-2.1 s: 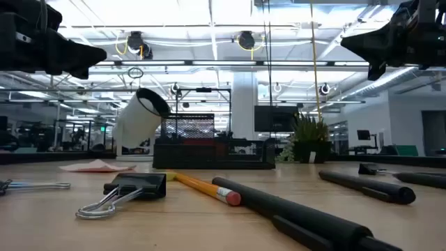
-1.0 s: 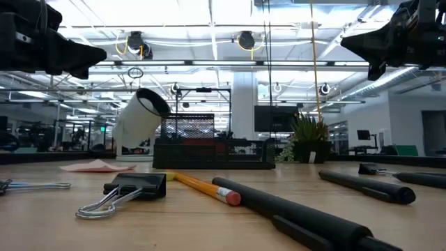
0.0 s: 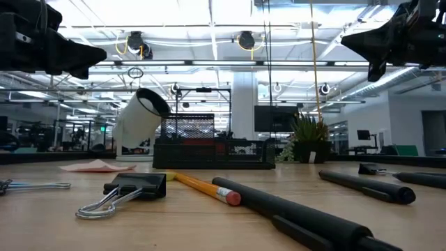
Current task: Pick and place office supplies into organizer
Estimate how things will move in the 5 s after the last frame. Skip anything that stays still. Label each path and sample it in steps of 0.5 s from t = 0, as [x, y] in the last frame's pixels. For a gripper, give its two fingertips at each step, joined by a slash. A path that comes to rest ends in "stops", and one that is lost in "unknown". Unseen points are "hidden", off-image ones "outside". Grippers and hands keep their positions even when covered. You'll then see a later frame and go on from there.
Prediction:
robot's left gripper: [107, 56]/[104, 54] [107, 56]/[103, 54] [107, 45]/[104, 43] [105, 28]/[102, 23] [105, 26]/[101, 21] [106, 27]/[103, 22] [106, 27]/[103, 23] stops
robot's right gripper: [342, 43]/[342, 43] [347, 33]/[347, 33] outside outside [328, 54]/[328, 54] [357, 106]/[359, 107] [348, 114]/[360, 118] [360, 142]/[372, 144] [365, 162]/[378, 164] [364, 170]/[375, 170] [365, 170]/[373, 170]

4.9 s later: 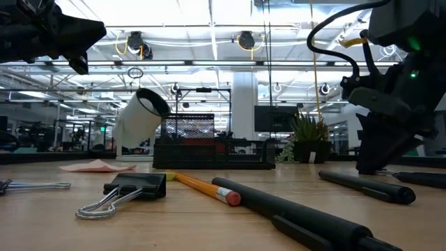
black binder clip: [372, 169] [357, 163] [299, 122] [254, 91] [198, 95] [186, 112] [187, 122] [187, 131] [181, 159] stops
robot's right gripper: [365, 170]/[373, 170] [350, 163]/[357, 165] [282, 102]/[287, 111] [243, 83]/[249, 91] [185, 90]/[195, 95] [178, 103]/[188, 105] [180, 116]/[191, 116] [180, 115]/[191, 115] [176, 112]/[190, 113] [151, 74]/[161, 87] [199, 32]/[204, 55]

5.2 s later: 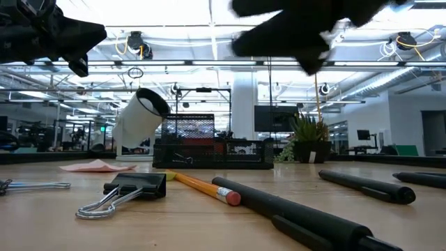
robot's right gripper: [253, 5]/[251, 43] outside outside outside outside outside outside outside outside outside outside

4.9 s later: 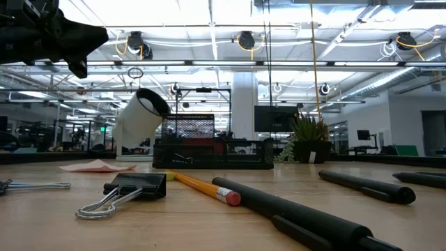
red-handled scissors: hidden hidden hidden hidden hidden [346, 24] [237, 1] hidden hidden hidden [196, 0]
robot's left gripper: [109, 37]/[106, 32] [109, 37]/[106, 32] [109, 37]/[106, 32] [109, 37]/[106, 32] [106, 32]/[103, 27] [106, 32]/[102, 27] [99, 16]/[94, 11] [104, 20]/[100, 12] [120, 53]/[113, 37] [133, 26]/[130, 21] [153, 25]/[159, 30]

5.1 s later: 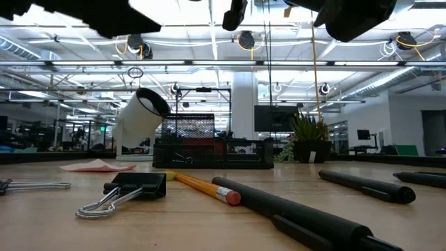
red-handled scissors: [196, 0] [198, 0] [199, 1] [202, 1] [204, 51] [189, 99] [168, 141] [153, 169] stops
yellow pencil: [208, 189] [208, 189] [208, 189] [208, 189] [208, 189] [203, 190] [198, 191] [194, 192] stops
black pen: [307, 220] [307, 220] [307, 220] [307, 220] [307, 220] [319, 218] [336, 216] [347, 215] stops
yellow sticky note: [162, 176] [162, 176] [162, 176] [162, 176] [162, 176] [157, 172] [150, 168] [146, 165] stops
robot's left gripper: [155, 22]/[161, 26] outside outside outside [194, 2]/[200, 3] [186, 30]/[186, 30] outside [159, 6]/outside [158, 7]/outside [156, 8]/outside [155, 10]/outside
robot's right gripper: outside outside outside outside outside outside [205, 17]/[206, 20] [223, 65]/[226, 81] [231, 92]/[235, 114] [221, 127]/[227, 151] [213, 153]/[222, 178]

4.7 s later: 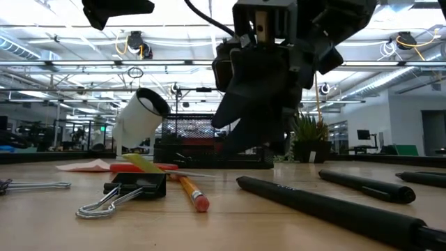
red-handled scissors: [153, 169] [154, 169] [155, 169] [156, 169] [158, 169] [160, 169] [162, 169] [164, 169] stops
yellow pencil: [194, 192] [194, 192] [194, 192] [194, 192] [194, 192] [194, 192] [188, 193] [182, 193] [178, 194] stops
black pen: [347, 215] [347, 215] [347, 215] [347, 215] [347, 215] [347, 215] [352, 216] [356, 217] [360, 218] stops
yellow sticky note: [146, 165] [145, 165] [145, 166] [145, 166] [141, 168] [138, 169] [135, 169] [132, 169] stops
robot's left gripper: [156, 8]/outside [154, 12]/outside [153, 14]/outside [151, 12]/outside [149, 11]/outside [148, 15]/outside [147, 16]/outside [146, 19]/outside [140, 85]/[147, 76] [147, 101]/[159, 88] [153, 132]/[167, 120]
robot's right gripper: [217, 132]/[224, 156] [196, 134]/[205, 165] [206, 148]/[216, 176] [216, 167]/[229, 191] [233, 190]/[249, 209] [229, 214]/[248, 235] [218, 218]/[230, 231] [224, 201]/[231, 213] [257, 152]/[259, 157] [302, 60]/[299, 67] [359, 4]/[352, 15]

